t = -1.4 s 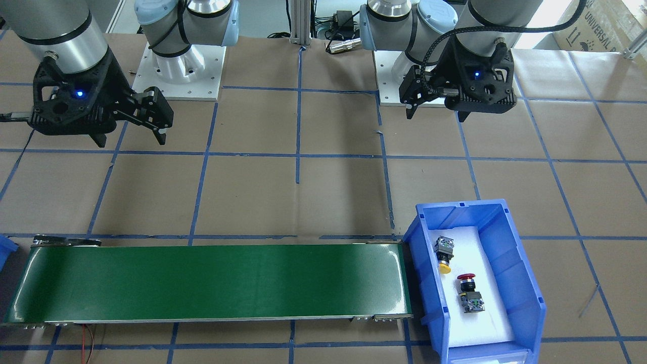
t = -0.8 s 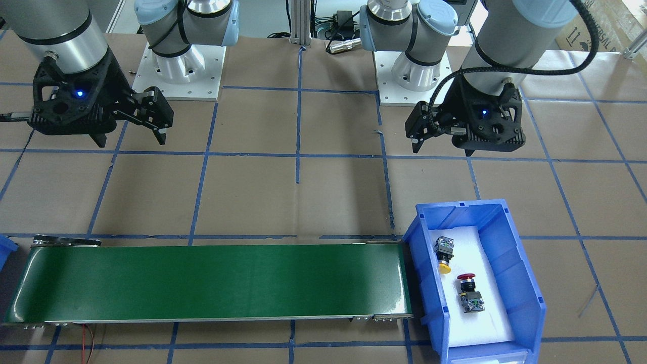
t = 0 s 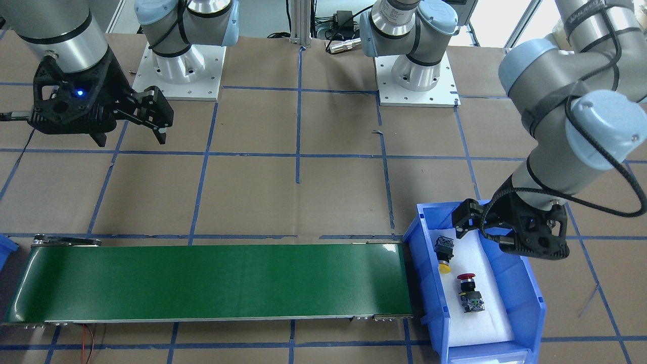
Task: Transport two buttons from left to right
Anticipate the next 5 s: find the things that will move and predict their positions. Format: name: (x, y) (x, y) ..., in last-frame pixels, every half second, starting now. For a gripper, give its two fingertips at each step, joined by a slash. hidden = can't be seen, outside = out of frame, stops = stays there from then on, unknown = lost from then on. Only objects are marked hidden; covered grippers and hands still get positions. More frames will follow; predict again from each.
red push button: (469, 293) (469, 293) (469, 293) (469, 293) (469, 293) (469, 293) (477, 281) (473, 263) (436, 237) hidden hidden
robot's left gripper: (504, 239)/(458, 233) (496, 280)/(454, 274) (492, 286)/(451, 281) (489, 290)/(449, 284) (486, 292)/(447, 287) (480, 294)/(454, 291) (478, 295)/(460, 292) (493, 257)/(472, 255) (434, 235)/(412, 234) (370, 256)/(349, 257) (350, 262)/(326, 261)

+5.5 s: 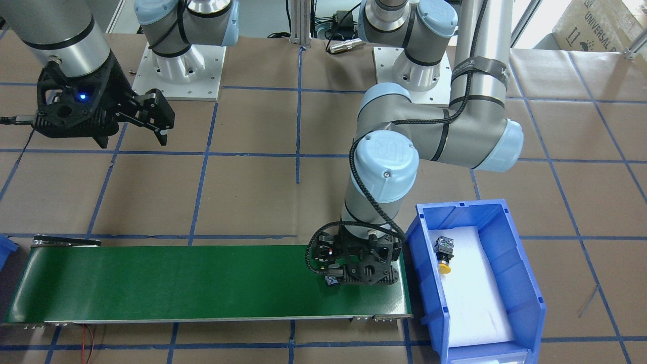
red push button: (331, 268) (324, 268) (318, 267) (312, 267) (306, 267) (301, 267) (295, 267) (289, 267) (282, 267) (275, 267) (270, 267)
robot's left gripper: (371, 265)/(328, 264) (445, 272)/(399, 268) (495, 263)/(451, 252) (496, 254)/(456, 242) (481, 252)/(453, 243) (470, 249)/(444, 241) (464, 252)/(440, 244) (462, 254)/(439, 246) stops
robot's right gripper: (163, 143)/(109, 145) (163, 143)/(109, 145) (162, 142)/(108, 144) (162, 138)/(107, 140) (162, 139)/(106, 141) (163, 139)/(108, 141) (164, 139)/(110, 141) (188, 147)/(135, 151) (222, 175)/(172, 175) (233, 220)/(184, 216) (256, 255)/(208, 252)

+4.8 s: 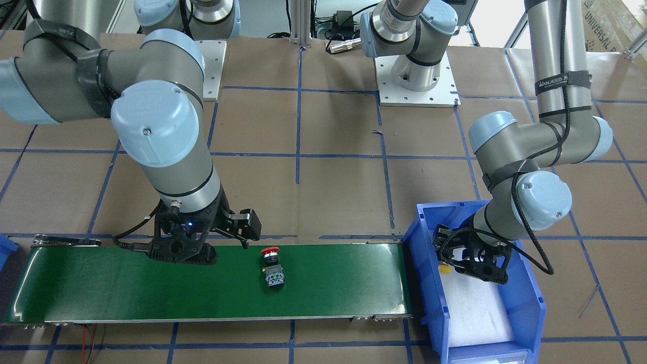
red push button: (272, 267) (267, 268) (263, 268) hidden hidden hidden hidden hidden (172, 259) hidden hidden
yellow push button: (444, 254) (444, 254) (445, 253) (451, 252) (454, 245) (456, 226) (439, 232) (414, 252) (389, 271) (379, 277) (371, 280)
robot's left gripper: (461, 255)/(437, 249) (459, 255)/(435, 248) (455, 254)/(438, 249) (457, 254)/(443, 250) (468, 247)/(452, 243) (477, 223)/(459, 219) (433, 210)/(414, 208) (406, 246)/(388, 244) (397, 265)/(380, 264) (403, 268)/(369, 264) (425, 227)/(379, 223)
robot's right gripper: (245, 242)/(196, 239) (269, 263)/(222, 261) (274, 269)/(229, 267) (275, 274)/(231, 272) (275, 279)/(232, 278) (268, 278)/(229, 278) (255, 276)/(237, 276) (242, 275)/(223, 276) (193, 271)/(172, 273) (108, 265)/(85, 267) (9, 247)/outside

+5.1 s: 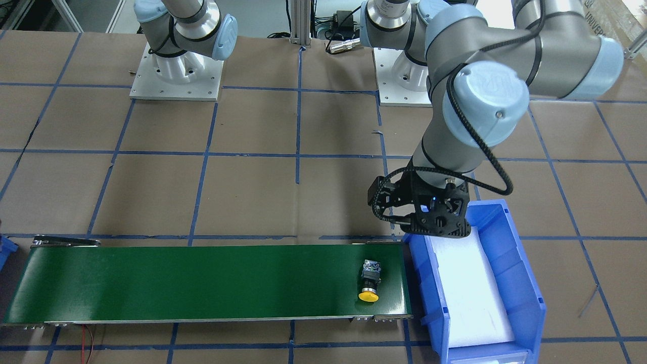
yellow push button: (370, 280) (364, 280) (358, 281) (352, 281) (346, 281) (340, 281) (335, 281) (328, 282) (322, 282) (316, 282) (310, 282)
robot's left gripper: (428, 219)/(381, 214) (465, 170)/(416, 168) (482, 144)/(435, 144) (479, 129)/(433, 129) (481, 134)/(434, 134) stops

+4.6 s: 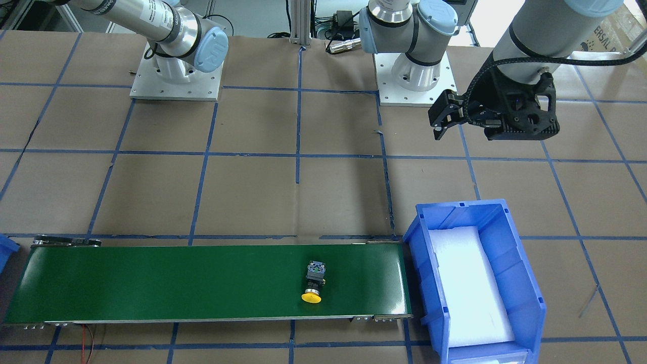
yellow push button: (314, 282) (308, 282) (302, 282) (295, 282) (288, 282) (281, 282) (275, 282) (269, 283) (263, 283) (257, 283) (250, 283)
robot's right gripper: outside outside outside (39, 249)/outside (128, 251)/(89, 254) (202, 243)/(165, 240) (234, 242)/(198, 237) (246, 250)/(210, 241) (259, 260)/(224, 250) (265, 270)/(230, 260) (266, 275)/(231, 265)

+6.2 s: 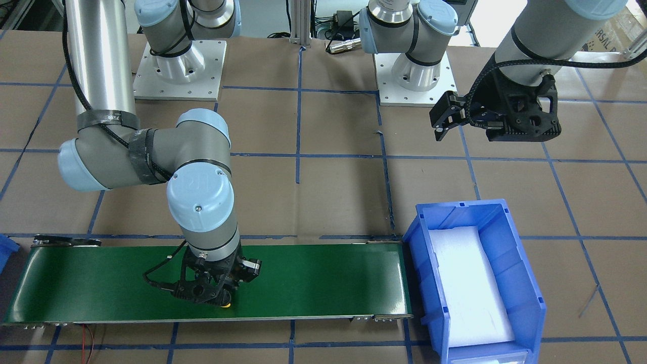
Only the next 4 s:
yellow push button: (228, 287) (160, 275) (86, 261) (14, 246) hidden hidden hidden hidden hidden
robot's right gripper: (237, 282)/(220, 278) (188, 271)/(169, 269) (99, 253)/(78, 254) (10, 232)/outside outside outside outside outside outside

